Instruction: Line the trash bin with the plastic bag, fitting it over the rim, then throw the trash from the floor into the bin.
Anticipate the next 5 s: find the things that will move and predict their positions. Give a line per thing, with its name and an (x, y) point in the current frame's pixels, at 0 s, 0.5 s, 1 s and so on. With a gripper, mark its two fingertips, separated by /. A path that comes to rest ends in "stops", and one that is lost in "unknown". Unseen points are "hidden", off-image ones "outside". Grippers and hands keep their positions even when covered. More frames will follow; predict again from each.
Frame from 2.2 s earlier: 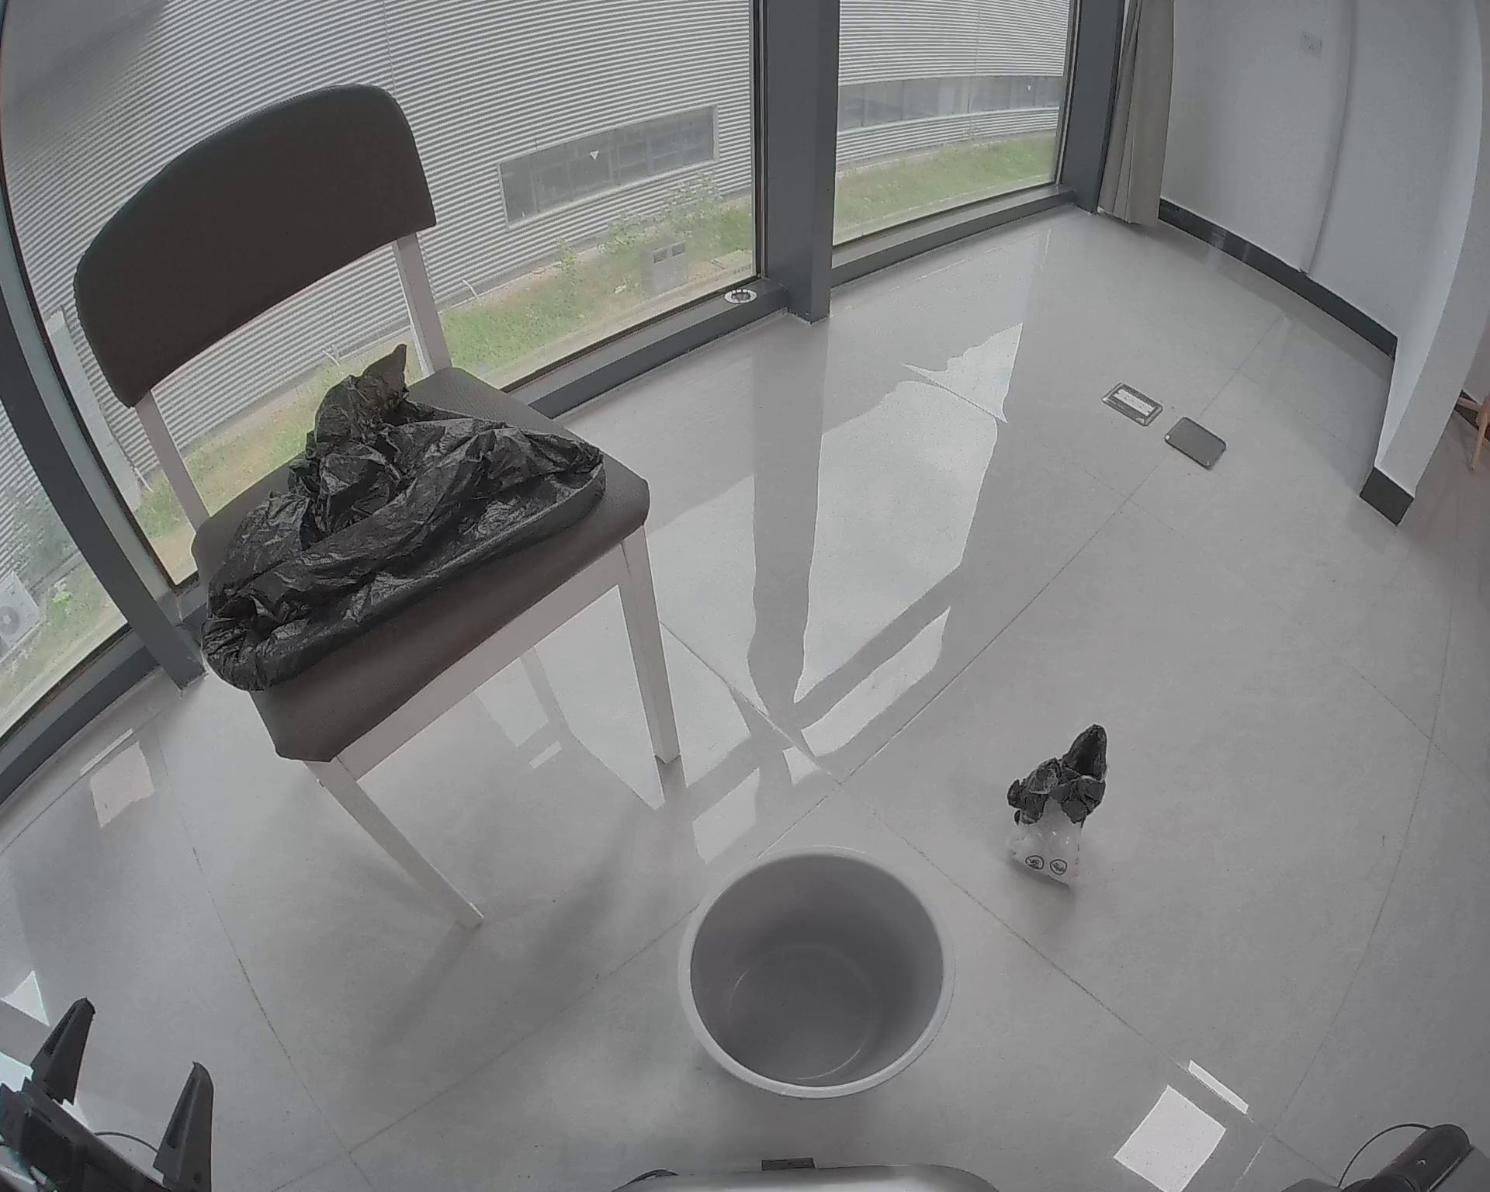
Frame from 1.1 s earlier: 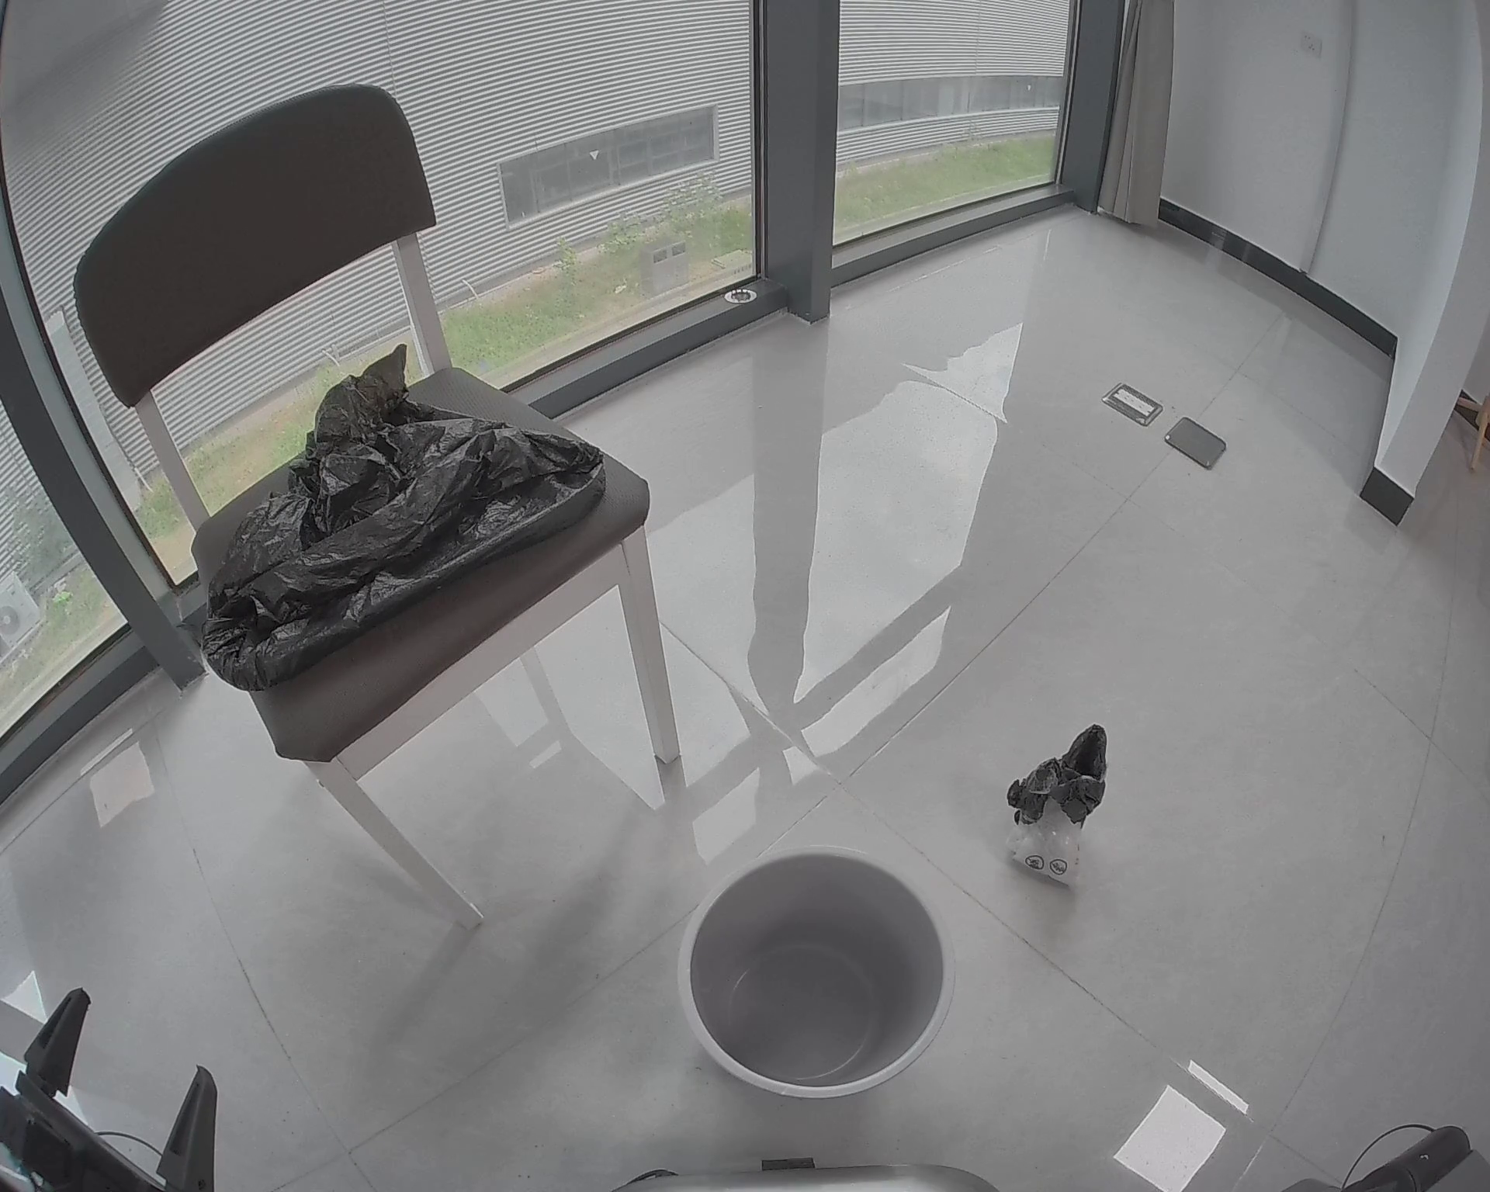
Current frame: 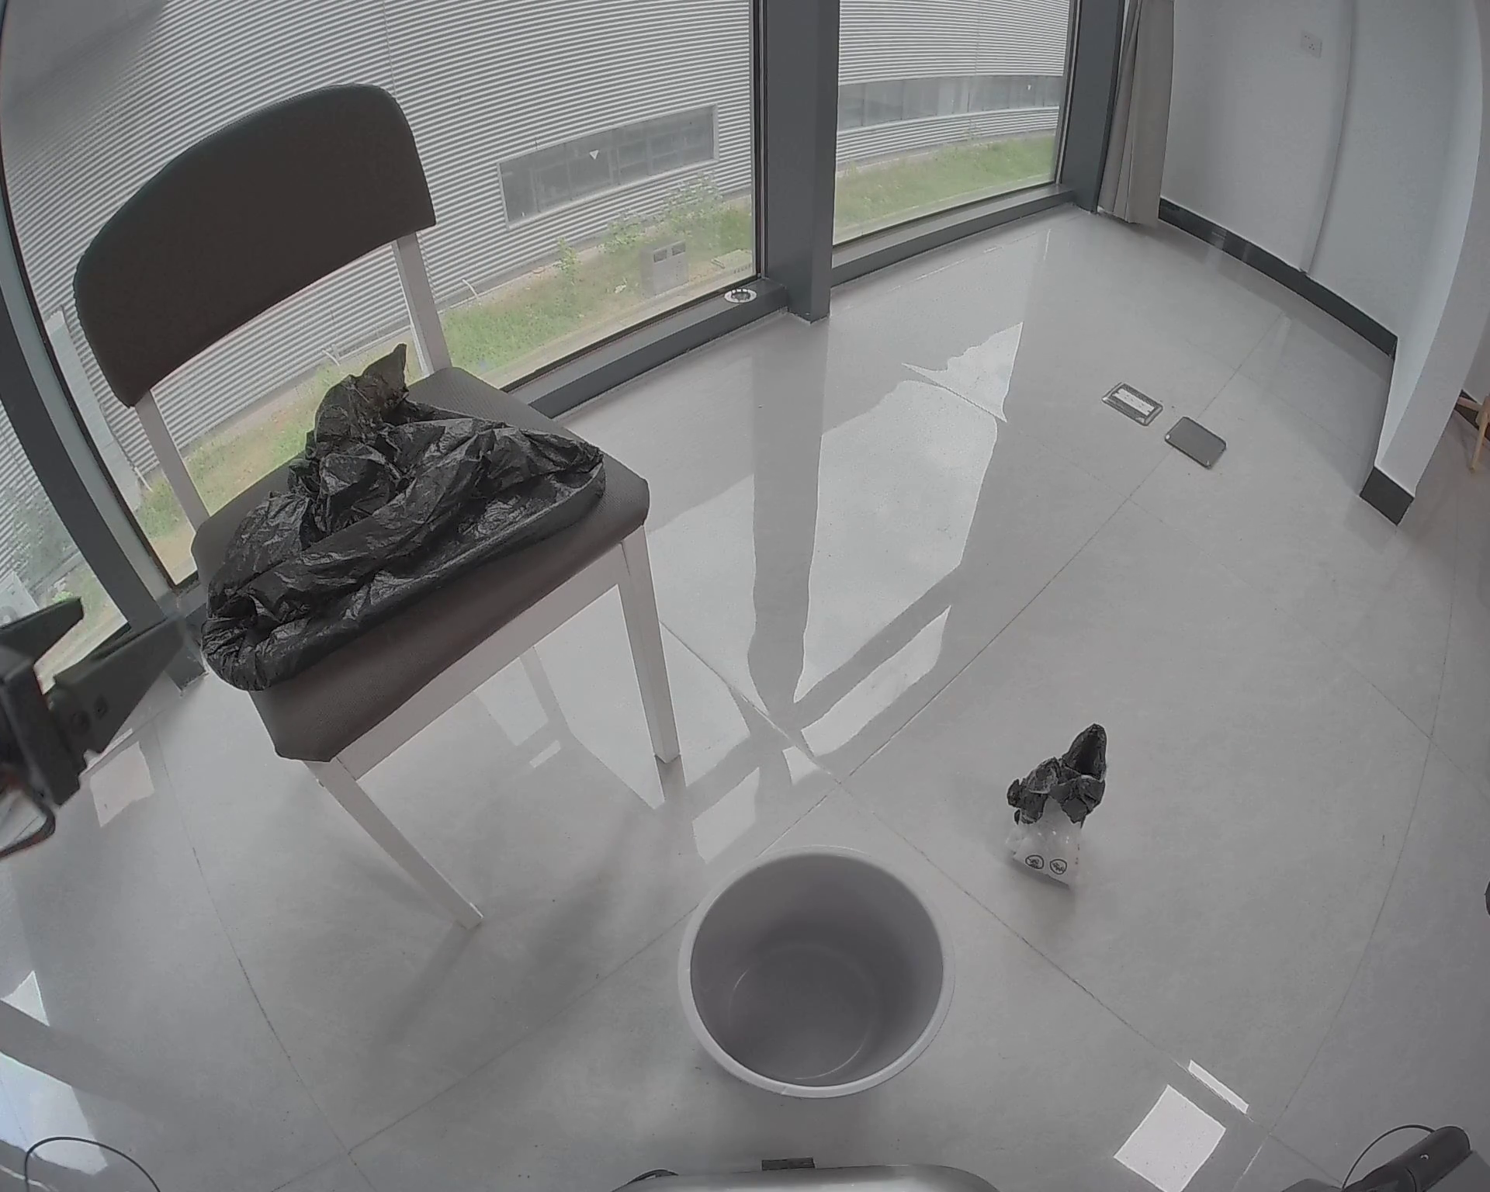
black plastic bag: (391, 521) (391, 521) (391, 521) (391, 521) (391, 521) (393, 521) (398, 517) (417, 504) (484, 502) (500, 610) (462, 471)
robot's left gripper: (73, 614)/(170, 640) (135, 546)/(236, 580) (111, 564)/(214, 589) (128, 657)/(219, 610) (170, 661)/(251, 595) (194, 672)/(270, 605) (222, 667)/(255, 637) (243, 618)/(247, 614) (353, 461)/(359, 459) (331, 369)/(337, 366) (316, 163)/(323, 158)
robot's right gripper: outside (1461, 865)/outside (1447, 862)/outside (1445, 839)/outside (1454, 821)/outside (1474, 788)/outside (1480, 775)/outside (1482, 766)/outside (1415, 696)/(1478, 629) (1158, 692)/(1243, 623) (893, 729)/(1016, 659)

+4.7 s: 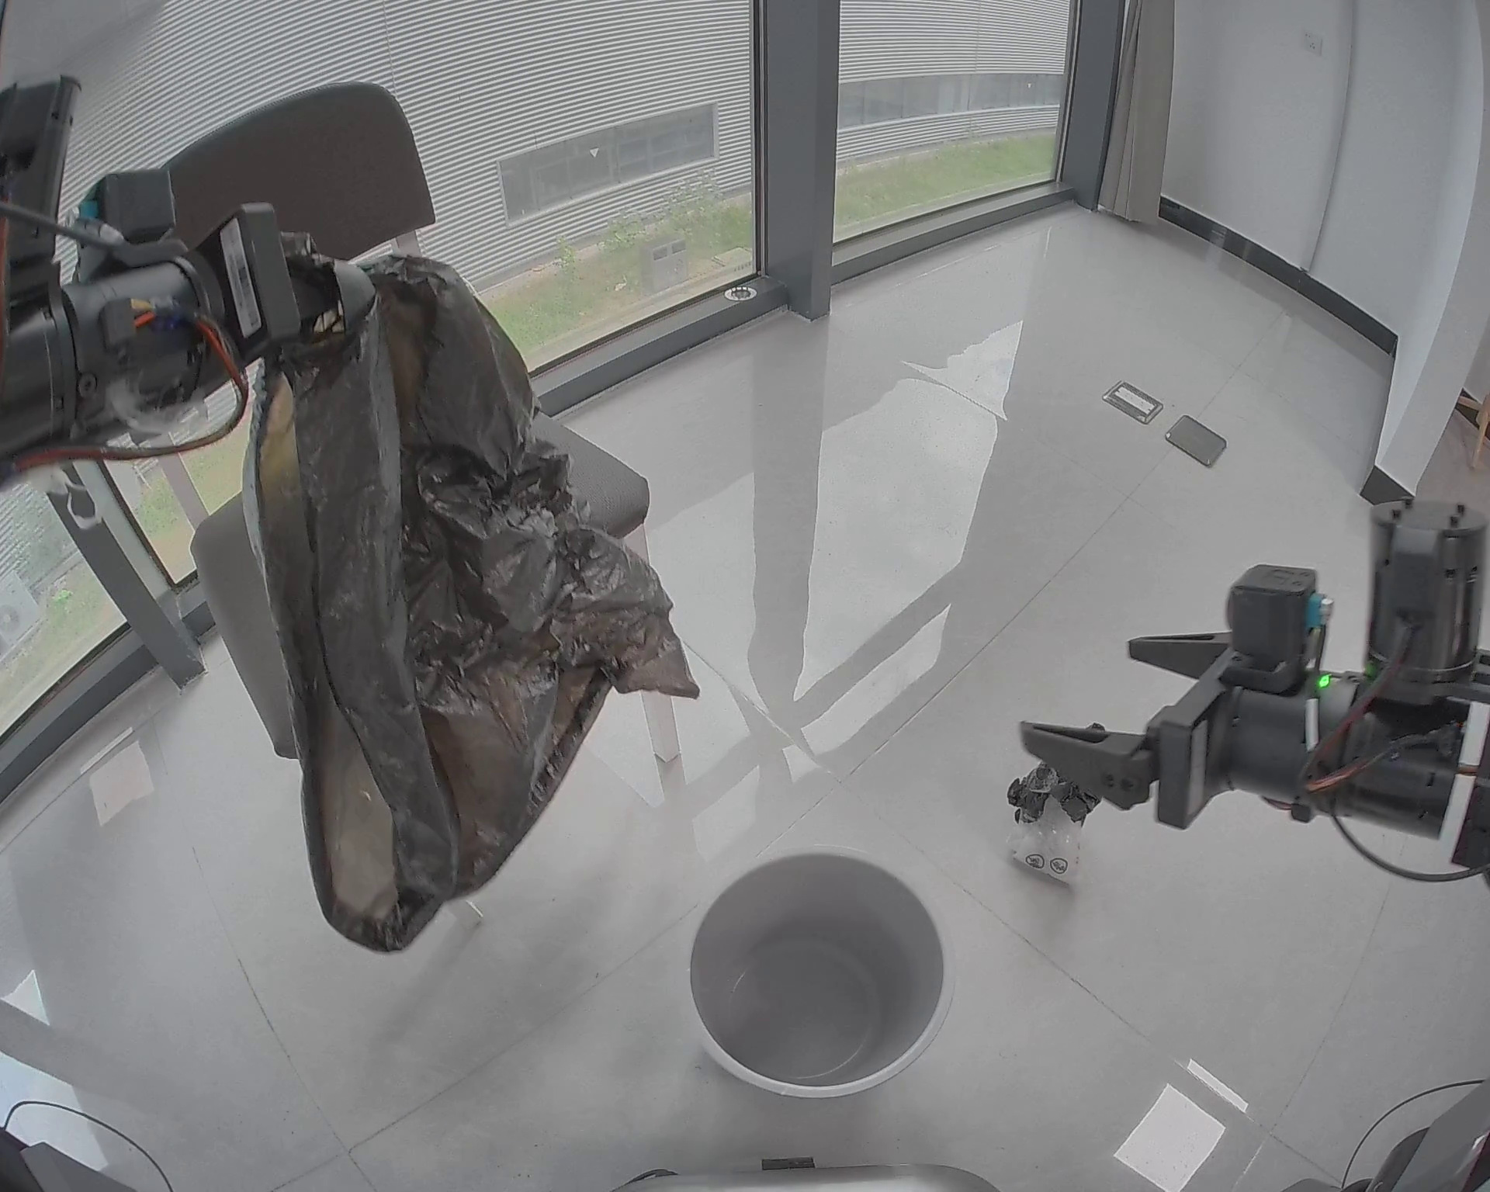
black plastic bag: (456, 591) (466, 391) (543, 400) (566, 396) (562, 350) (546, 329) (575, 356) (608, 577) (641, 799) (653, 861) (672, 897)
robot's left gripper: (309, 298)/(316, 294) (363, 97)/(370, 91) (431, 50)/(439, 44) (457, 51)/(464, 45) outside outside outside (470, 469)/(478, 467) (416, 729)/(424, 731) (405, 865)/(412, 869) (458, 830)/(465, 834)
robot's right gripper: (1035, 711)/(1137, 640) (828, 726)/(959, 655) (732, 707)/(869, 643) (616, 718)/(759, 658) (590, 679)/(732, 627) (582, 630)/(695, 595) (673, 663)/(679, 661) (806, 827)/(812, 823) (855, 943)/(861, 939) (845, 979)/(850, 975) (865, 1007)/(870, 1003)

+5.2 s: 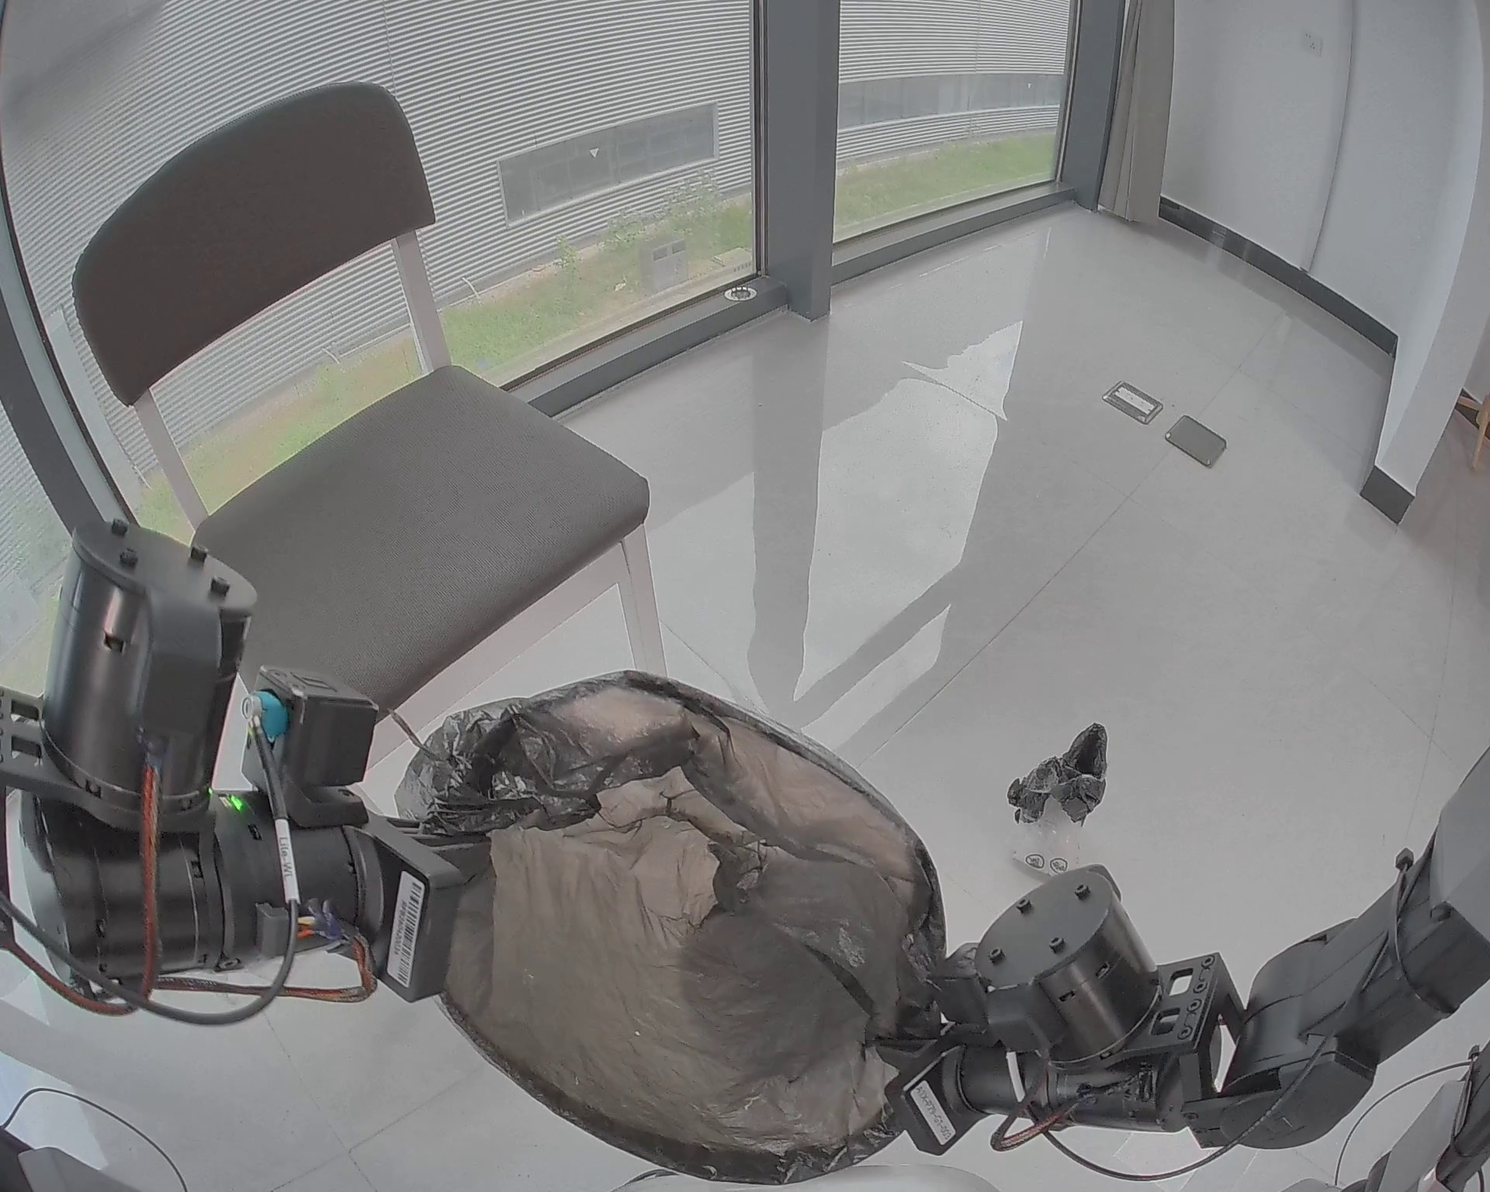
black plastic bag: (682, 915) (787, 952) (860, 957) (855, 965) (812, 942) (815, 938) (829, 946) (809, 938) (812, 941) (842, 958) (849, 961)
robot's left gripper: (466, 856)/(473, 861) (599, 908)/(607, 911) (762, 881)/(769, 882) (730, 860)/(736, 860) (679, 868)/(686, 868) (713, 871)/(719, 872) (719, 920)/(725, 921) (688, 897)/(695, 897) (728, 901)/(734, 901) (767, 926)/(774, 926) (742, 944)/(749, 944)
robot's right gripper: (884, 1028)/(889, 1024) (964, 1078)/(968, 1074) (992, 1074)/(998, 1071) (992, 1074)/(996, 1071) (927, 976)/(932, 974) (926, 962)/(931, 960) (962, 973)/(967, 971) (913, 952)/(918, 950) (920, 978)/(924, 976) (965, 982)/(970, 980) (979, 966)/(984, 964)

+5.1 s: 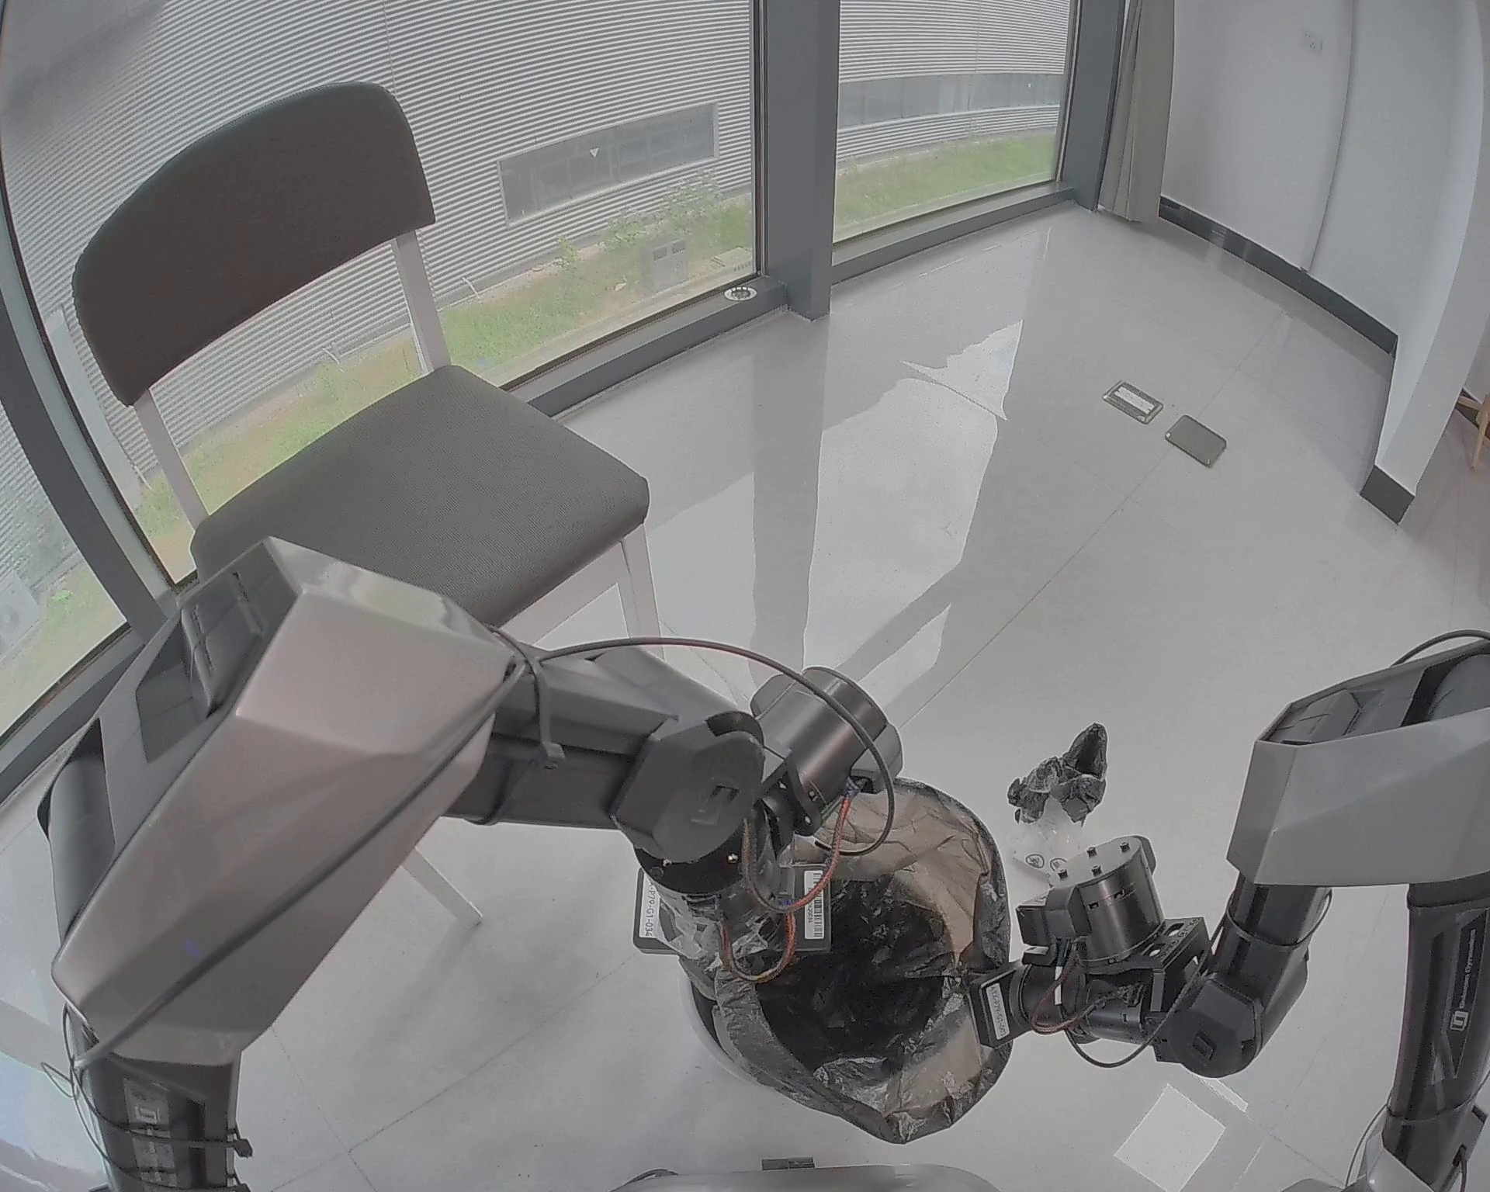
black plastic bag: (850, 961) (827, 971) (818, 969) stops
robot's left gripper: (741, 944)/(748, 944) (722, 966)/(729, 966) (683, 921)/(690, 921) (626, 907)/(633, 908) (557, 882)/(694, 896) (554, 856)/(699, 870) (534, 873)/(691, 896) (532, 869)/(695, 892) (577, 881)/(738, 910) (538, 899)/(702, 930) (529, 903)/(694, 932)
robot's right gripper: (980, 964)/(985, 962) (943, 988)/(1042, 947) (950, 959)/(1051, 918) (950, 950)/(1052, 909) (944, 944)/(1045, 903) (909, 926)/(1010, 880) (864, 914)/(956, 852) (863, 903)/(954, 843) (894, 901)/(982, 833) (860, 878)/(946, 816) (891, 846)/(895, 843)

